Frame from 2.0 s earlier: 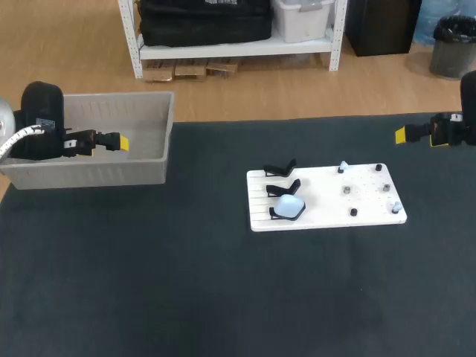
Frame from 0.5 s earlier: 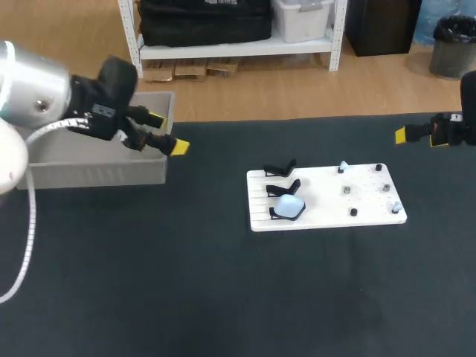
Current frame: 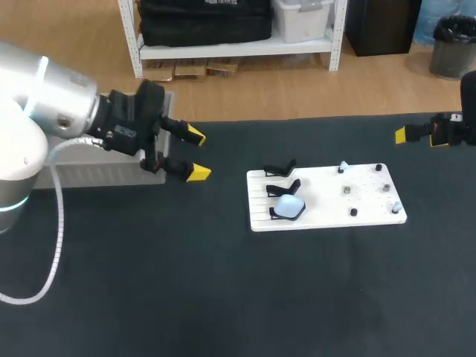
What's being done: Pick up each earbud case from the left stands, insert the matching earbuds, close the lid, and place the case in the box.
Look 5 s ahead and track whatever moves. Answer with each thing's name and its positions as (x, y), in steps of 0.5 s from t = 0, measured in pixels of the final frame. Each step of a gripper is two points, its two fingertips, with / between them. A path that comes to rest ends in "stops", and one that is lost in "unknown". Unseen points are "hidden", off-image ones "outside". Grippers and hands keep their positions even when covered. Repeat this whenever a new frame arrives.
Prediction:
light blue earbud case: (289, 206) (289, 206) (289, 206) (289, 206) (289, 206) (289, 206) (289, 206) (289, 204) (289, 202) (288, 194) (283, 171)
robot's left gripper: (202, 140)/(207, 171) (231, 161)/(233, 194) (246, 185)/(247, 209) (261, 191)/(261, 212) (275, 196)/(276, 212) (279, 201)/(280, 217) (284, 201)/(285, 218) (286, 201)/(287, 216) (287, 203)/(288, 213) (286, 194)/(286, 202) (281, 166)/(282, 175)

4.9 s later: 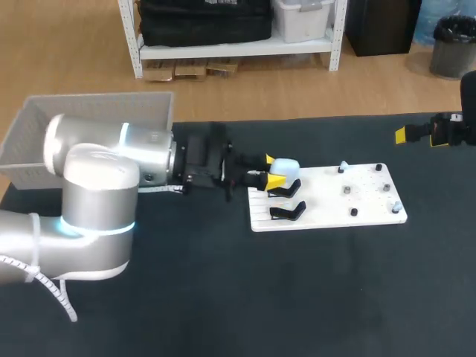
robot's right gripper: (399, 141)/(431, 144) (399, 141)/(431, 144) (396, 140)/(428, 140) (375, 164)/(405, 156) (354, 184)/(385, 175) (322, 191)/(354, 182) (297, 185)/(329, 175) (292, 181)/(325, 172) (293, 178)/(327, 171) (294, 172)/(329, 165) (317, 151)/(352, 141)

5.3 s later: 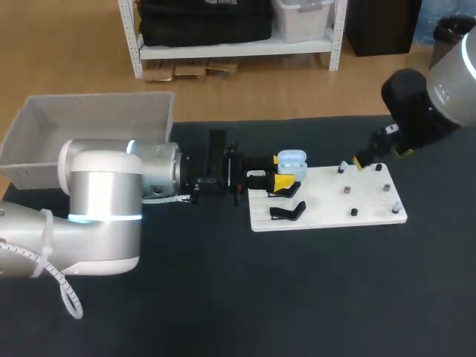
light blue earbud: (397, 207) (397, 207) (397, 207) (397, 207) (397, 207) (397, 207) (400, 200) (384, 184) (354, 173) (335, 168) (318, 164)
robot's right gripper: (360, 168)/(398, 155) (383, 201)/(425, 184) (386, 217)/(420, 202) (392, 215)/(410, 207) (394, 213)/(408, 208) (397, 214)/(404, 210) (398, 208)/(405, 205) (383, 193)/(391, 189) (345, 180)/(353, 175) (337, 175)/(346, 172) (315, 169)/(325, 169)

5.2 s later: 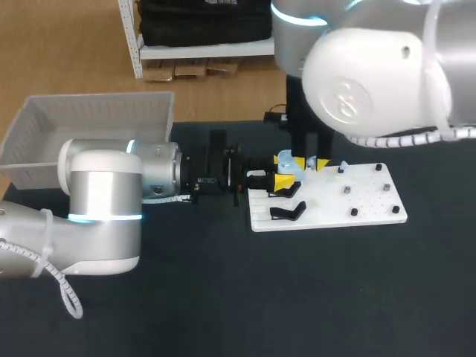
light blue earbud: (312, 163) (307, 160) (303, 158) (299, 156) (298, 158) (298, 158) (298, 159) (298, 161) (298, 164) stops
robot's right gripper: (309, 169)/(318, 169) (303, 163)/(312, 164) (301, 157)/(310, 160) (297, 161)/(306, 164) (297, 163)/(305, 166) (297, 162)/(305, 165) (297, 164)/(306, 166) (297, 166)/(305, 169) (289, 164)/(308, 169) (312, 129)/(334, 135) (349, 137)/(376, 144)

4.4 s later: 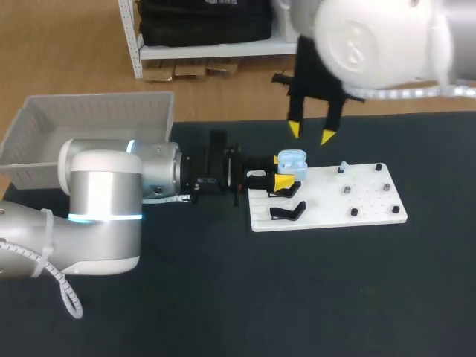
light blue earbud: (343, 166) (343, 166) (343, 166) (343, 166) (343, 166) (343, 166) (343, 166) (344, 167) (346, 160) (350, 150) (338, 130)
robot's right gripper: (302, 137)/(323, 143) (349, 134)/(373, 139) (346, 155)/(369, 159) (340, 165)/(358, 169) (339, 165)/(355, 169) (340, 166)/(353, 169) (341, 168)/(352, 170) (340, 169)/(350, 171) (342, 168)/(349, 170) (348, 152)/(355, 153) (339, 127)/(347, 128)

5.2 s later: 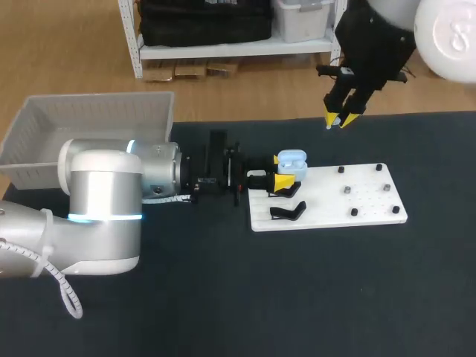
light blue earbud: (333, 123) (332, 123) (304, 134) (288, 146) (285, 155) (287, 159) (288, 160) (289, 161) stops
robot's right gripper: (332, 125)/(340, 125) (330, 124)/(338, 124) (299, 136)/(306, 134) (284, 150)/(292, 147) (281, 158)/(289, 156) (285, 160)/(292, 158) (286, 161)/(294, 159) (286, 162)/(293, 160) (286, 164)/(293, 161) (284, 165)/(291, 162) (284, 168)/(291, 165)

